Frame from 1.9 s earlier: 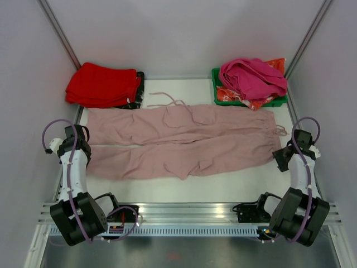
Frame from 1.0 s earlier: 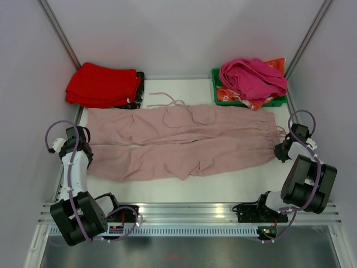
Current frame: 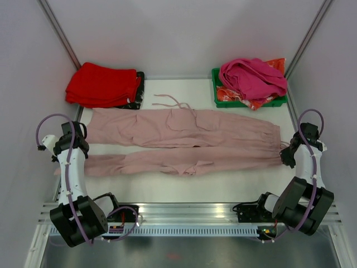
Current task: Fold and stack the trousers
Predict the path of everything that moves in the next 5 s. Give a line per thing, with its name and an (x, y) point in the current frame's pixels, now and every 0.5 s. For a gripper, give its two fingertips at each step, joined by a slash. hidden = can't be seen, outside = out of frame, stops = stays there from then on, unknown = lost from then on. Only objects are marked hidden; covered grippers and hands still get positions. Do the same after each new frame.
dusty pink trousers: (181, 142) (180, 134) (181, 129) (180, 127) stops
robot's left gripper: (71, 169)/(71, 169) (65, 139)/(65, 139) (72, 122)/(72, 122) (80, 119)/(80, 119) (83, 112)/(83, 112) (78, 113)/(89, 106) (82, 116)/(97, 104) (96, 147)/(107, 133) (96, 153)/(106, 138) (99, 152)/(107, 137) (104, 141)/(104, 141)
robot's right gripper: (284, 162)/(284, 162) (287, 136)/(287, 136) (281, 126)/(281, 126) (277, 120)/(277, 120) (275, 113)/(275, 113) (268, 102)/(276, 109) (271, 98)/(285, 108) (268, 124)/(279, 135) (270, 122)/(277, 130) (273, 124)/(274, 125) (275, 128)/(275, 128)

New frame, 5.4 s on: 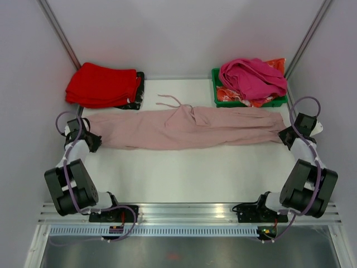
dusty pink trousers: (183, 128) (186, 142) stops
robot's left gripper: (100, 143)/(100, 143) (93, 152)/(93, 152) (81, 155)/(92, 138) (95, 140)/(102, 126) (111, 142)/(118, 133) (110, 143)/(117, 135) (86, 128)/(99, 114) (83, 144)/(92, 130) (90, 138)/(94, 130) (91, 132)/(94, 127) (75, 124)/(84, 109)
robot's right gripper: (282, 136)/(282, 136) (285, 152)/(285, 152) (284, 121)/(294, 134) (243, 108)/(253, 114) (207, 127)/(215, 129) (192, 132)/(200, 133) (193, 129)/(202, 130) (192, 115)/(203, 115) (195, 120)/(207, 120) (225, 123)/(236, 128) (246, 126)/(257, 133)

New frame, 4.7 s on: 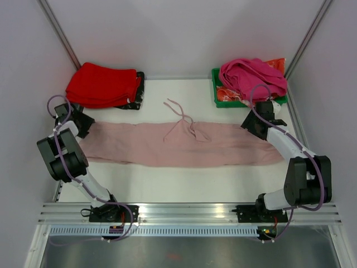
dusty pink trousers: (186, 144) (186, 144) (186, 144) (186, 144) (186, 144) (187, 144) (189, 143) (193, 142) (199, 142) (205, 144) (206, 144)
robot's left gripper: (88, 131)/(94, 122) (80, 150)/(87, 132) (92, 171)/(96, 153) (84, 164)/(86, 147) (88, 153)/(88, 153) (75, 130)/(75, 130) (94, 113)/(94, 113) (121, 112)/(121, 112) (167, 129)/(167, 129) (183, 133)/(183, 133) (181, 132)/(181, 132)
robot's right gripper: (244, 126)/(256, 133) (240, 125)/(250, 133) (226, 120)/(237, 127) (214, 111)/(226, 115) (197, 117)/(209, 119) (160, 134)/(167, 132) (141, 152)/(143, 151) (143, 140)/(150, 140) (200, 97)/(214, 103) (207, 125)/(217, 136) (185, 120)/(193, 133)

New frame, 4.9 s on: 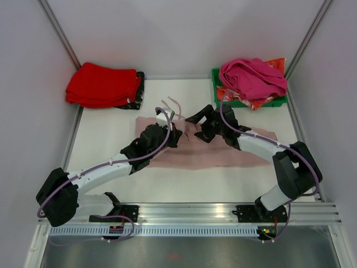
robot's left gripper: (182, 132)/(182, 132) (185, 141)/(185, 141) (190, 149)/(190, 149) (185, 146)/(200, 154) (175, 141)/(189, 143) (180, 154)/(188, 156) (183, 157)/(183, 157) (181, 159)/(181, 159) (181, 159)/(188, 160) (181, 152)/(192, 156) (188, 155)/(197, 160)
robot's right gripper: (187, 120)/(195, 133) (179, 112)/(187, 125) (186, 117)/(186, 118) (198, 111)/(209, 115) (197, 132)/(207, 135) (195, 131)/(203, 134) (181, 123)/(189, 125) (177, 133)/(187, 134) (180, 130)/(180, 130) (187, 124)/(187, 124) (190, 130)/(190, 130)

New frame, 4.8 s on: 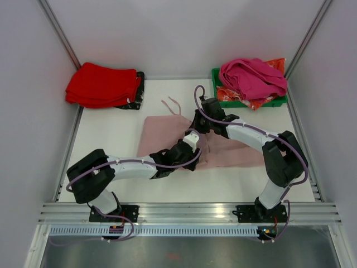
robot's left gripper: (188, 154)/(199, 160) (194, 155)/(194, 155) (193, 153)/(196, 155) (186, 150)/(197, 156) (195, 146)/(203, 148) (195, 152)/(195, 152) (197, 149)/(197, 149) (206, 154)/(206, 154) (194, 154)/(209, 160) (154, 134)/(169, 130) (146, 151)/(161, 146)
robot's right gripper: (189, 130)/(189, 130) (190, 131)/(190, 131) (193, 131)/(193, 131) (193, 131)/(193, 131) (193, 131)/(193, 131) (193, 131)/(193, 131) (195, 130)/(195, 130) (204, 133)/(205, 133) (201, 122)/(212, 123) (200, 129)/(204, 130) (202, 133)/(205, 133)

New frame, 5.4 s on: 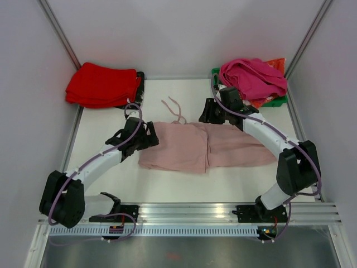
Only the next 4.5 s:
dusty pink trousers: (210, 147) (210, 147) (210, 147) (210, 147) (207, 146) (187, 141) (171, 136) (183, 136) (192, 133) (199, 136)
robot's left gripper: (141, 144)/(157, 140) (138, 159)/(154, 154) (147, 155)/(161, 150) (145, 150)/(157, 143) (153, 148)/(156, 147) (134, 130)/(134, 130) (122, 114)/(122, 114) (161, 108)/(161, 108) (193, 113)/(193, 113) (217, 128)/(217, 128)
robot's right gripper: (199, 120)/(206, 121) (187, 133)/(192, 133) (187, 138)/(192, 138) (175, 119)/(183, 119) (211, 121)/(224, 124) (229, 134)/(243, 137) (218, 143)/(227, 146) (210, 143)/(217, 145) (244, 124)/(254, 130) (251, 122)/(260, 130)

